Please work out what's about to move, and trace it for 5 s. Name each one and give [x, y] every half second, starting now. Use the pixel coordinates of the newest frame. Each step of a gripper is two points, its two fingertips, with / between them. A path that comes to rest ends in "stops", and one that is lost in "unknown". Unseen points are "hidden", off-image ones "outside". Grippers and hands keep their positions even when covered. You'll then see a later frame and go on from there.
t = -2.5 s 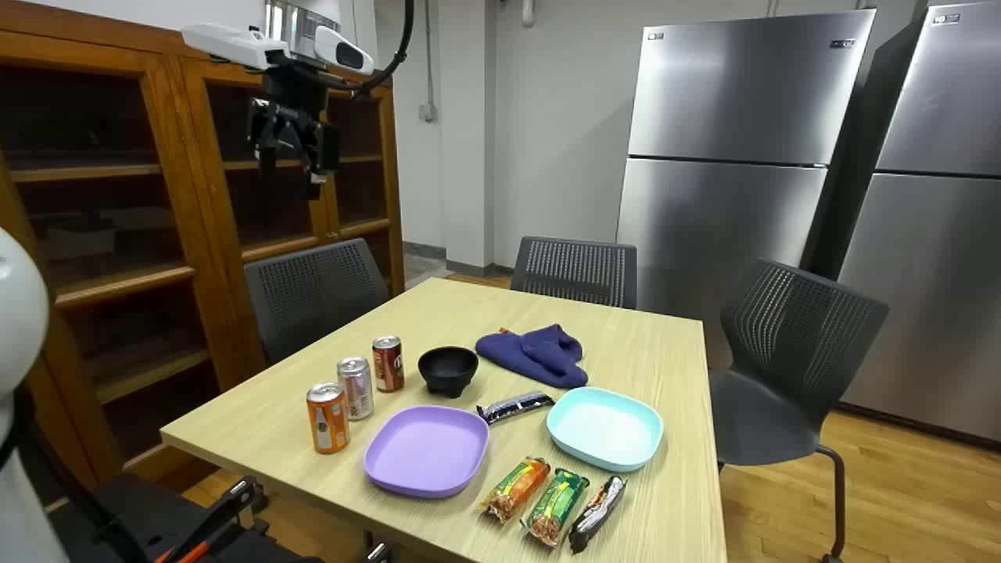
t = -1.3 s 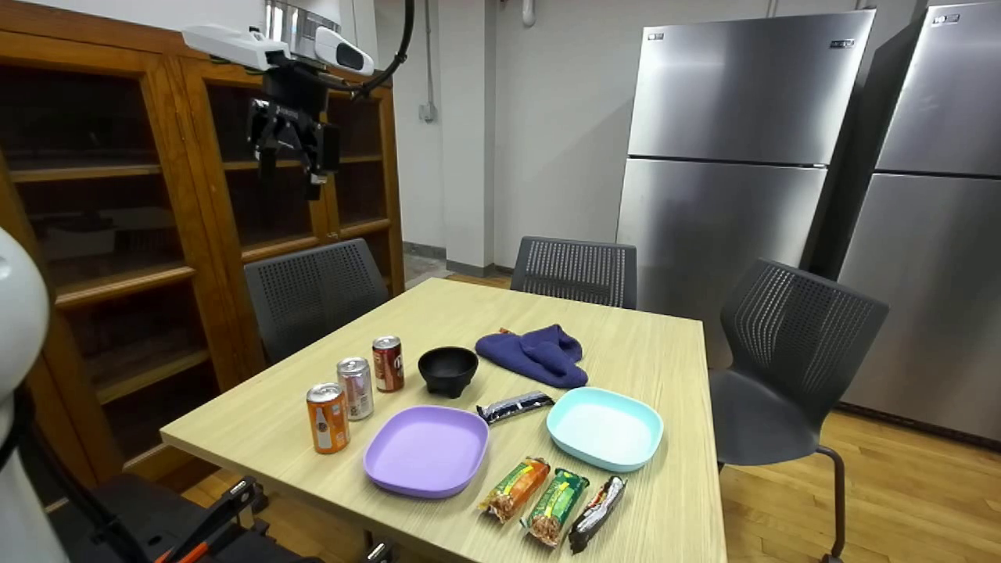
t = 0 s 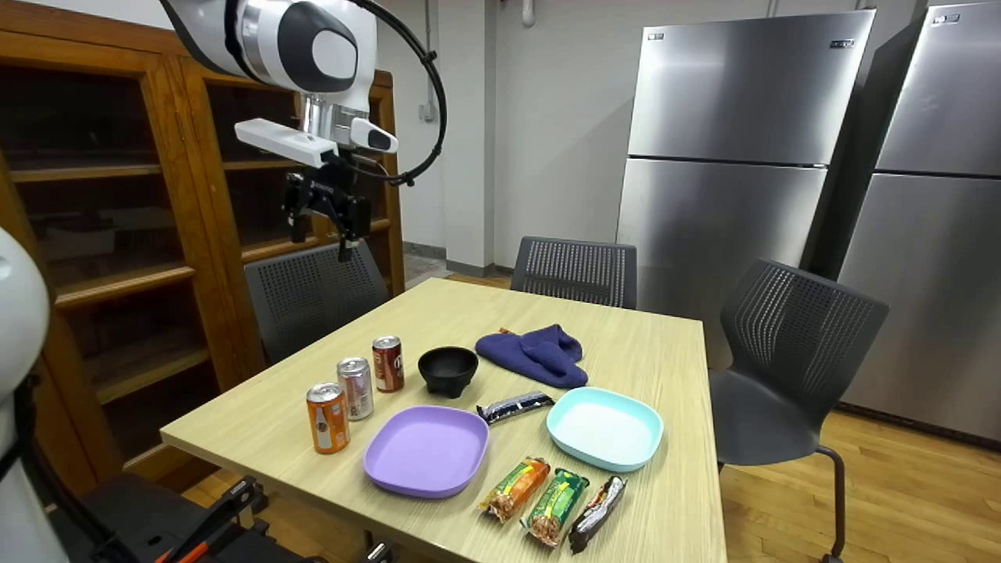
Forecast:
dark red Dr Pepper can: [388, 363] [388, 363] [388, 363] [388, 363] [388, 363] [388, 363] [388, 363] [387, 362] [384, 359] [384, 337] [389, 311]
gripper: [346, 260]/[301, 243] [362, 287]/[317, 273] [376, 305]/[332, 295] [386, 322]/[344, 312] [396, 337]/[357, 327] [398, 346]/[359, 337] [400, 350]/[363, 342] [400, 350]/[367, 343] [397, 351]/[372, 346] [398, 326]/[373, 321] [400, 296]/[375, 291]

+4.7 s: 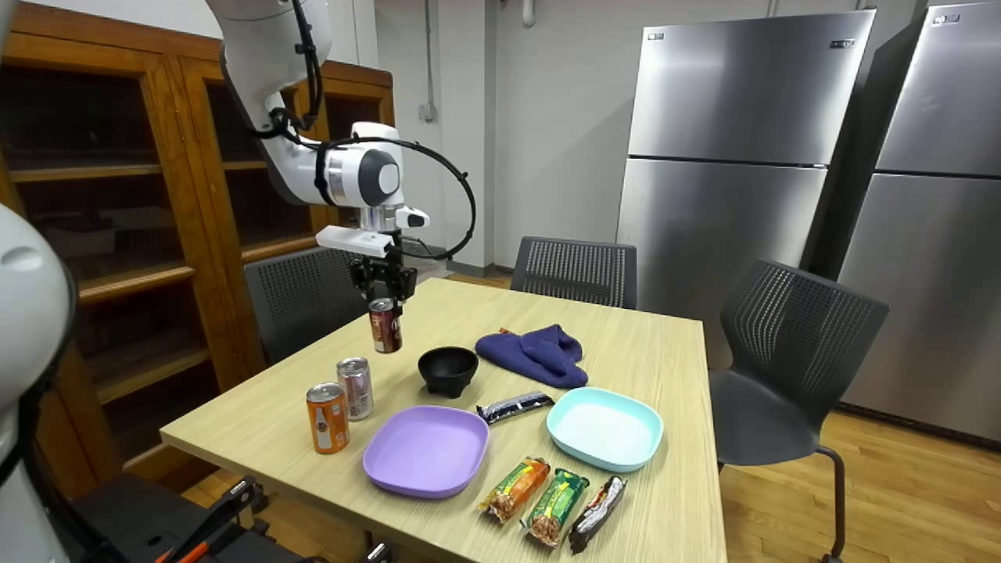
dark red Dr Pepper can: [385, 325] [391, 303] [408, 313] [427, 346] [435, 371] [443, 394] [449, 415] [451, 417] stops
gripper: [398, 314]/[374, 310] [404, 291]/[379, 285] [423, 301]/[397, 294] [443, 334]/[417, 325] [456, 369]/[432, 355] [459, 394]/[439, 377] [461, 409]/[442, 391] [465, 405]/[439, 377] [442, 370]/[418, 342] [407, 337]/[380, 313] [360, 330]/[332, 308]

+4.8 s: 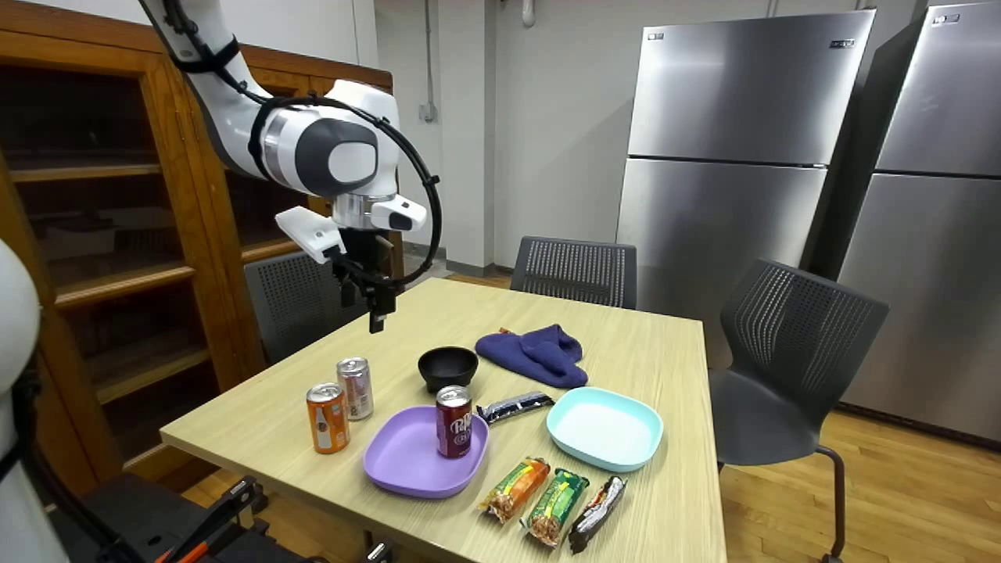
silver soda can: [355, 388] [355, 388] [355, 388] [355, 388] [355, 388] [355, 388] [355, 386] [356, 372] [371, 372] [387, 372] [399, 378]
gripper: [378, 330]/[349, 307] [347, 337]/[319, 315] [354, 352]/[326, 333] [363, 362]/[333, 346] [364, 370]/[334, 355] [365, 375]/[336, 361] [362, 383]/[343, 373] [363, 364]/[344, 355] [375, 349]/[357, 338] [391, 358]/[375, 345] [409, 377]/[393, 362]

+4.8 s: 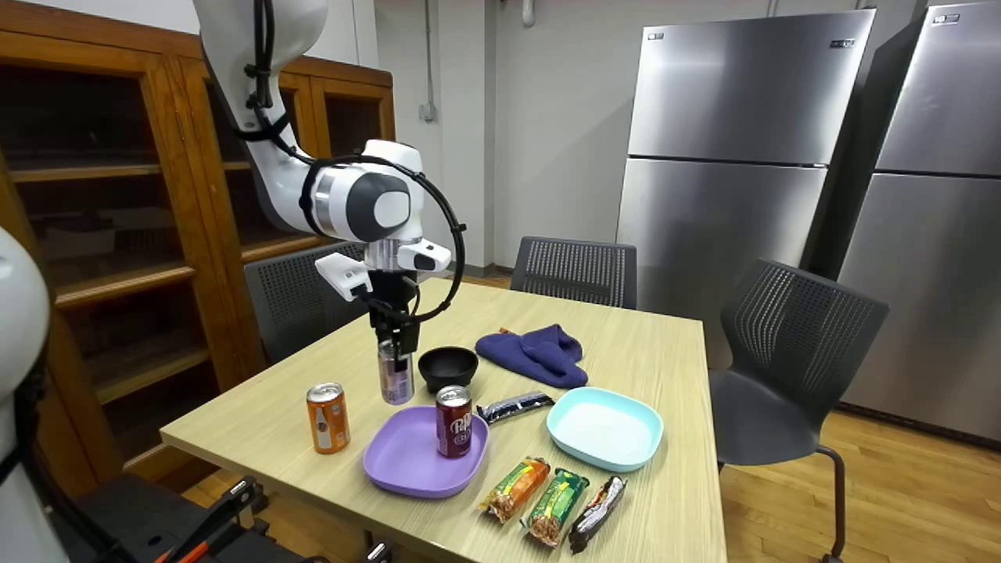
silver soda can: [396, 372] [405, 386] [411, 398] [410, 406] [410, 413] stops
gripper: [401, 370]/[385, 356] [416, 385]/[400, 370] [417, 395]/[401, 380] [415, 404]/[399, 388] [416, 409]/[401, 393] [423, 407]/[400, 384] [418, 391]/[394, 367] [366, 377]/[342, 355] [325, 378]/[303, 357] [321, 381]/[299, 359] [324, 388]/[301, 367]

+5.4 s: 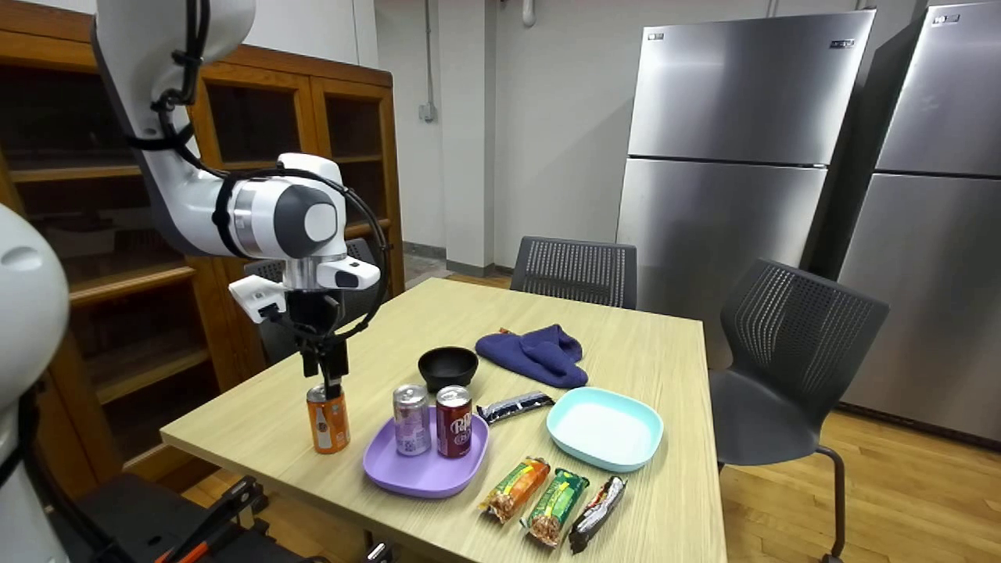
orange soda can: [327, 418] [327, 418] [327, 418] [327, 417] [327, 416] [327, 414] [339, 420] [361, 425] [388, 431] [411, 435] [421, 440]
gripper: [334, 395]/[311, 375] [343, 404]/[321, 385] [344, 413]/[321, 394] [341, 416]/[320, 399] [337, 417]/[321, 404] [339, 414]/[321, 401] [353, 419]/[328, 407] [379, 423]/[350, 410] [408, 431]/[377, 417] [431, 434]/[399, 422] [441, 438]/[409, 427]

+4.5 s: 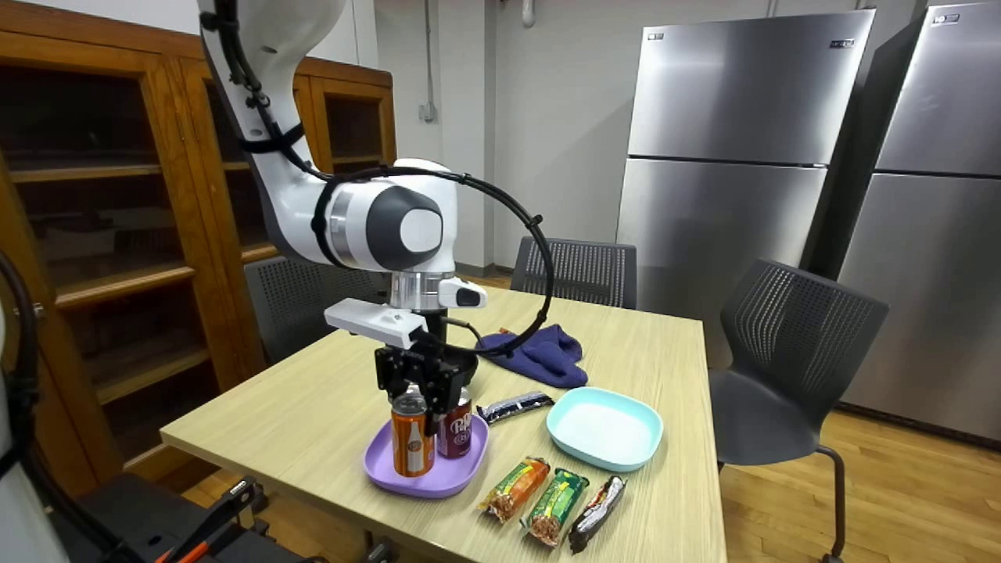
gripper: [432, 434]/[400, 422] [441, 438]/[410, 427] [443, 444]/[412, 433] [449, 441]/[404, 426] [453, 425]/[406, 410] [457, 397]/[411, 381] [479, 372]/[438, 352] [506, 367]/[468, 343] [512, 373]/[480, 349] [512, 388]/[485, 365] [515, 397]/[491, 372]

